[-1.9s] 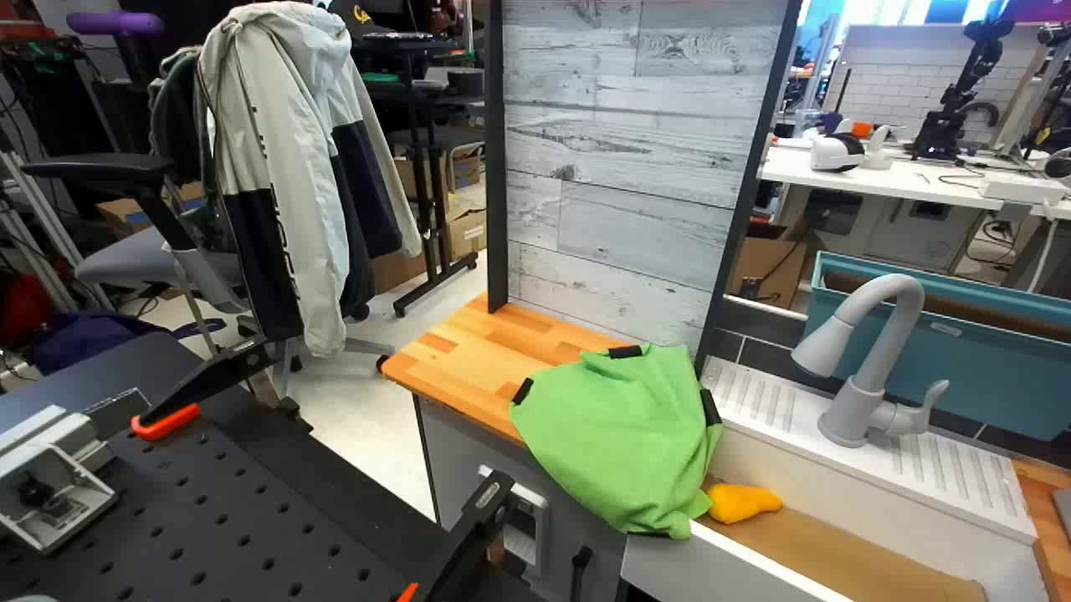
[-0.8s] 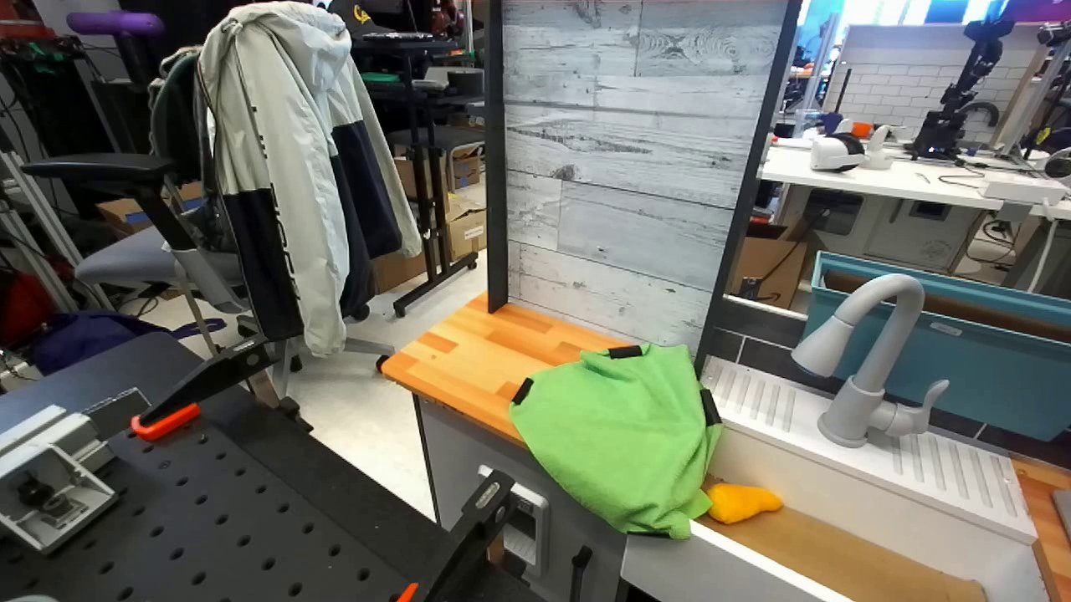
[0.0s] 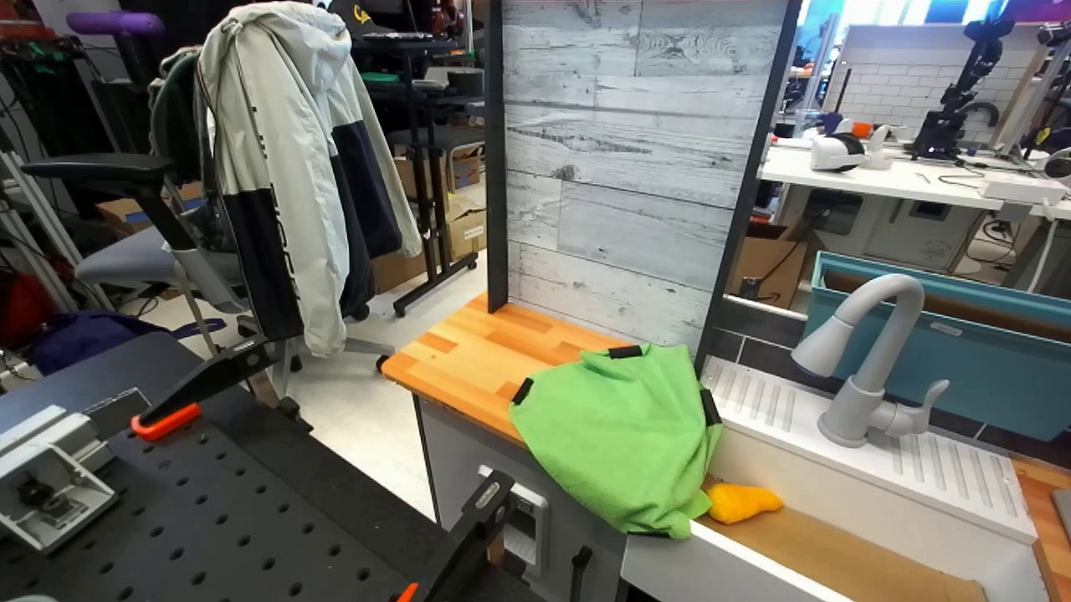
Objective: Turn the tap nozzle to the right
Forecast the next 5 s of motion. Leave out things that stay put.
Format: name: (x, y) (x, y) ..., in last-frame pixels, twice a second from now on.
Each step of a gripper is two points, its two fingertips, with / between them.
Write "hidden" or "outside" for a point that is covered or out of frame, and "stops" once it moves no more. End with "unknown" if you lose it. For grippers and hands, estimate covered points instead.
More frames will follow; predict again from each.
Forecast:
gripper: outside outside (483, 52)/(412, 31) (675, 127)/(588, 89) (804, 175)/(721, 137) (849, 201)/(778, 166) (830, 262)/(768, 223) (832, 301)/(770, 258) (875, 331)/(805, 282) (888, 332)/(816, 284) (873, 341)/(817, 302)

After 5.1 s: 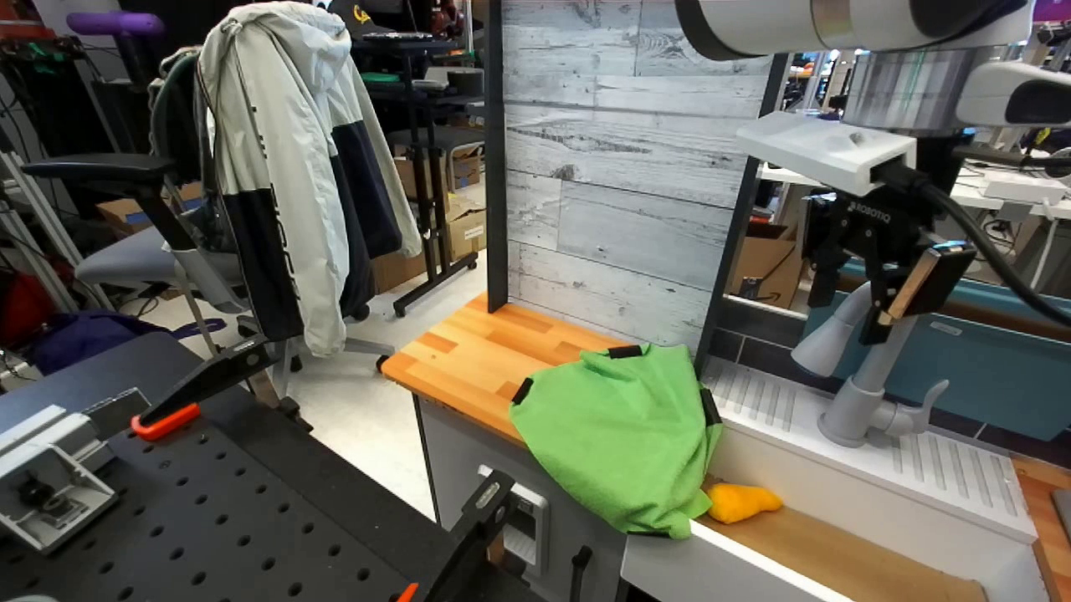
grey tap nozzle: (860, 326) (860, 326) (862, 328) (868, 333) (873, 337) (877, 340) stops
gripper: (869, 341)/(819, 306) (850, 334)/(832, 321) (857, 336)/(836, 323) (873, 343)/(849, 330) (888, 350)/(861, 337) (895, 355)/(867, 341) (901, 357)/(872, 343) (904, 358)/(874, 344) (904, 358)/(875, 344) (955, 377)/(876, 340) (1008, 389)/(880, 332)

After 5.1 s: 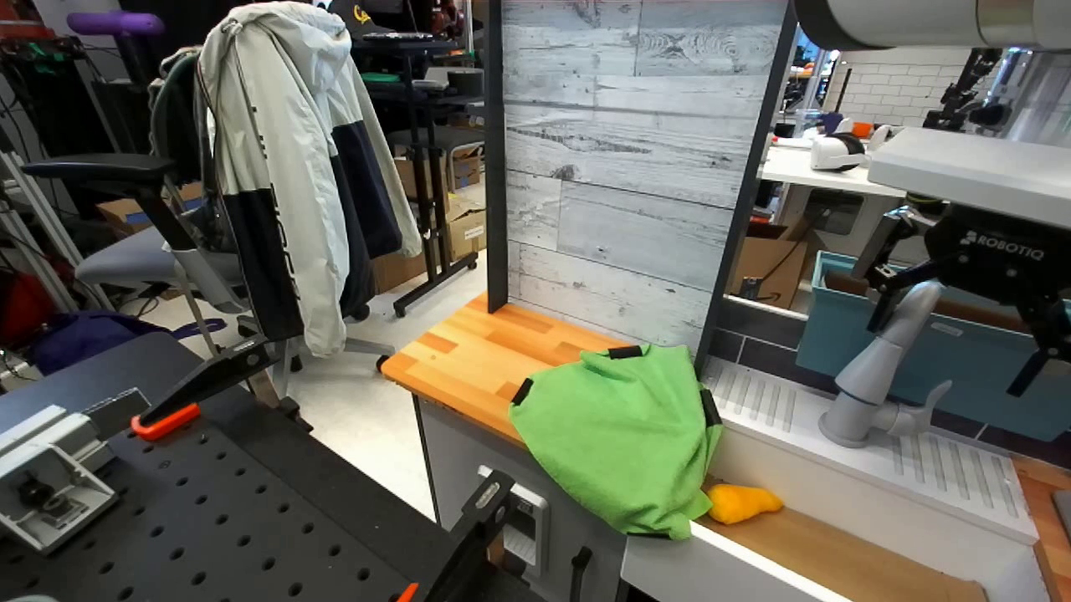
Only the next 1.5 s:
gripper: (1008, 389)/(880, 332) (1018, 371)/(886, 316) outside/(952, 250) outside/(963, 186)

